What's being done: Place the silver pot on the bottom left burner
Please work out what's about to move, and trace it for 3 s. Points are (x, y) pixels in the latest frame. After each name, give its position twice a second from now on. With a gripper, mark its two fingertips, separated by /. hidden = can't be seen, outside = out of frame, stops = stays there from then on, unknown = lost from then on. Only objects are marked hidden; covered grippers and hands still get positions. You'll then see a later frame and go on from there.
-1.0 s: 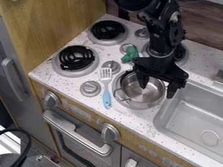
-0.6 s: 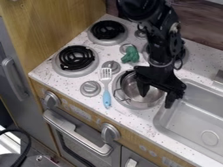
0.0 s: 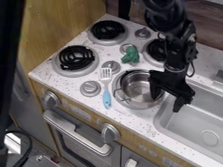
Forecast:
silver pot: (142, 90) (142, 89) (139, 87) (125, 68) (91, 55) (81, 56) (80, 55)
black robot gripper: (154, 99)/(175, 112) (152, 99)/(170, 111) (153, 96)/(160, 100) (140, 80)/(143, 81) (108, 66)/(110, 67) (97, 63)/(99, 64) (95, 62)/(97, 63)

